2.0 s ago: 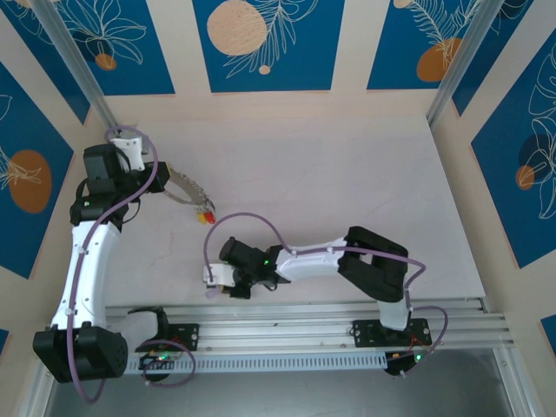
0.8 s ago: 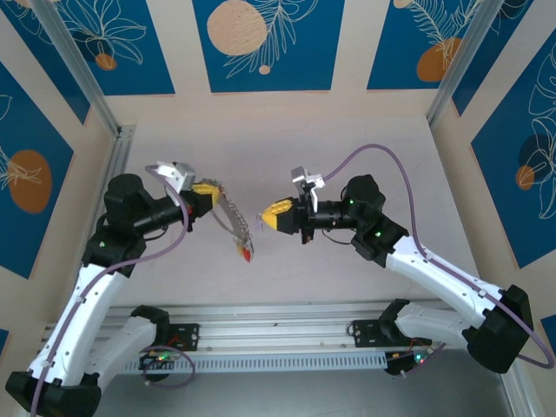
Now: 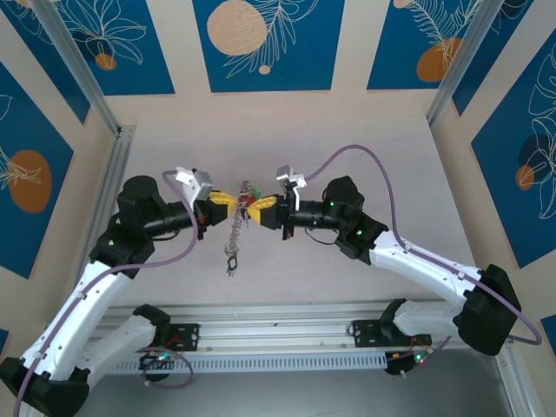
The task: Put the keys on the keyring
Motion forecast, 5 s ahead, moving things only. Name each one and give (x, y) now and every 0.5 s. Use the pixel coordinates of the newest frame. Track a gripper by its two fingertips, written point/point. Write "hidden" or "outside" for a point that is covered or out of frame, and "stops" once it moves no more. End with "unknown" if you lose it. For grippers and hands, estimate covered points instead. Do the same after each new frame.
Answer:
large metal keyring with tagged keys: (238, 223) (245, 228) (249, 228) (250, 229) stops
robot's left gripper: (236, 201)/(236, 201) (242, 208)/(242, 209) (243, 212)/(243, 213) stops

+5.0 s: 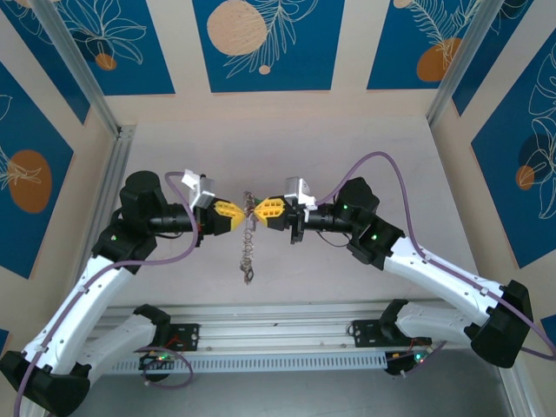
robot's right gripper: (256, 211)/(256, 211) (256, 211)/(256, 211) (255, 212)/(255, 212) (253, 214)/(253, 214) (254, 218)/(254, 218) (253, 226)/(253, 226) (248, 231)/(248, 231) (262, 233)/(263, 221) (266, 223)/(266, 217) (254, 216)/(253, 212) (250, 215)/(249, 207)

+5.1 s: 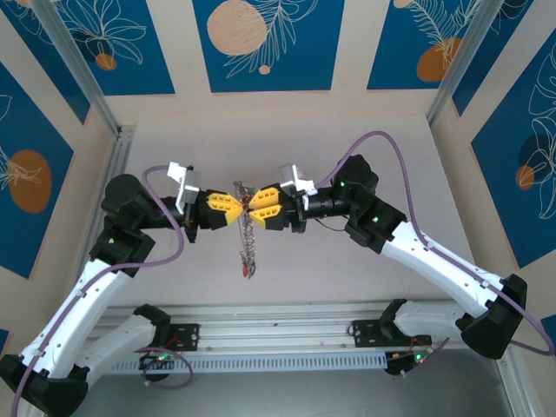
large metal keyring with tagged keys: (245, 226) (248, 227) (247, 230) (248, 227) (250, 218) (251, 213) (251, 224) (252, 231) (255, 228) (258, 223) (263, 221)
key with purple tag: (248, 220) (252, 221) (252, 223) (253, 220) (256, 212) (258, 208) (258, 216) (258, 222) (261, 220) (264, 217) (266, 215)
robot's left gripper: (242, 208)/(242, 208) (242, 207)/(242, 208) (244, 210)/(244, 210) (245, 209)/(245, 209) (246, 205)/(246, 205) (236, 195)/(238, 202) (239, 201)/(241, 210) (248, 207)/(248, 210) (249, 211)/(249, 211) (252, 203)/(252, 204) (256, 200)/(256, 200)
robot's right gripper: (250, 216)/(249, 207) (250, 214)/(249, 205) (251, 210)/(251, 201) (251, 211)/(250, 204) (251, 209)/(251, 208) (250, 191)/(250, 191) (251, 206)/(251, 206) (251, 211)/(251, 211) (252, 215)/(252, 210) (264, 211)/(263, 206) (264, 210)/(263, 204)

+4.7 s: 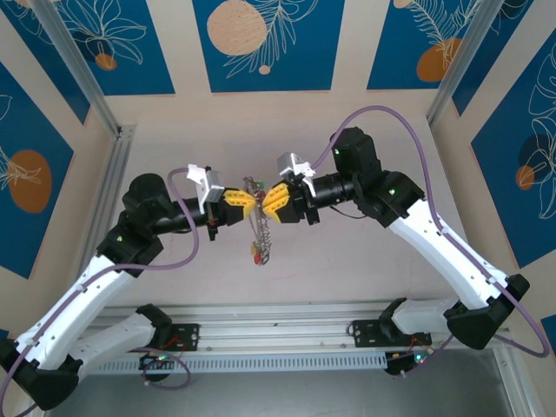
large metal keyring with tagged keys: (258, 218) (266, 222) (263, 222) (264, 222) (264, 222) (263, 223) (261, 225) (263, 227) (262, 227) (256, 230) (252, 236)
key with purple tag: (264, 214) (268, 216) (267, 215) (267, 215) (267, 215) (267, 216) (267, 218) (268, 220) (268, 220) (265, 222) (263, 229)
robot's left gripper: (255, 201)/(255, 202) (257, 200)/(257, 201) (257, 201)/(257, 202) (257, 200)/(257, 201) (256, 202)/(256, 202) (256, 202)/(256, 203) (257, 204)/(257, 204) (260, 206)/(260, 207) (254, 194)/(255, 203) (245, 203)/(247, 213) (249, 212)/(249, 218)
robot's right gripper: (264, 211)/(264, 205) (265, 210)/(264, 205) (264, 208)/(264, 205) (265, 208)/(264, 204) (268, 208)/(267, 201) (269, 212)/(268, 204) (270, 215)/(268, 208) (267, 213)/(265, 208) (265, 207)/(265, 207) (259, 212)/(259, 212) (255, 217)/(255, 217)

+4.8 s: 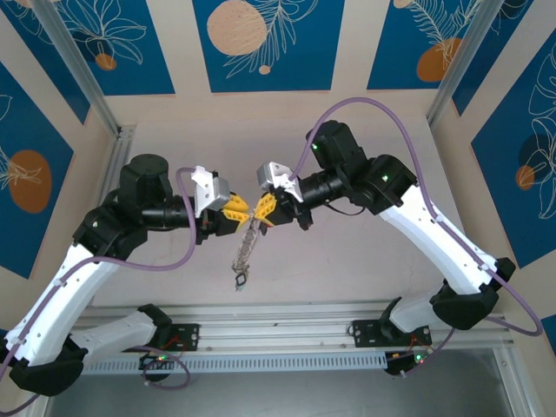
robot's left gripper: (248, 209)/(250, 217) (253, 216)/(253, 219) (253, 218)/(253, 219) (254, 220)/(254, 220) (257, 216)/(257, 216) stops
robot's right gripper: (256, 217)/(256, 217) (257, 219)/(257, 219) (258, 222)/(256, 216) (273, 238)/(270, 219) (266, 233)/(263, 217) (262, 225)/(262, 223) (262, 225)/(262, 225) (261, 226)/(259, 219) (282, 237)/(280, 222) (266, 223)/(265, 210) (265, 222)/(264, 211)

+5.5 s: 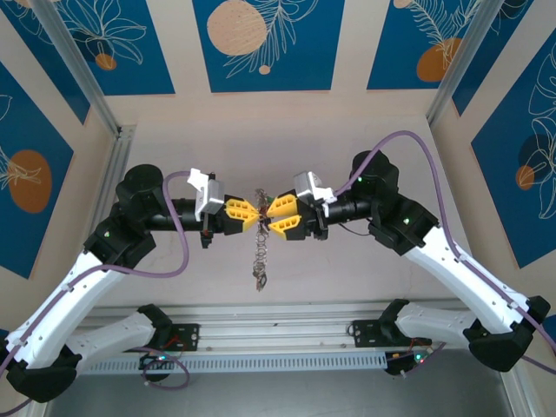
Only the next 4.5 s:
large metal keyring with tagged keys: (261, 235) (261, 238) (261, 230) (257, 224) (257, 231) stops
robot's left gripper: (258, 216)/(258, 216) (258, 216)/(258, 217) (253, 201)/(256, 213) (247, 203)/(250, 214) (251, 209)/(252, 216) (251, 210)/(252, 216) stops
robot's right gripper: (269, 227)/(267, 215) (261, 221)/(260, 217) (264, 207)/(264, 207) (257, 211)/(257, 211) (256, 214)/(256, 214) (256, 215)/(256, 215) stops

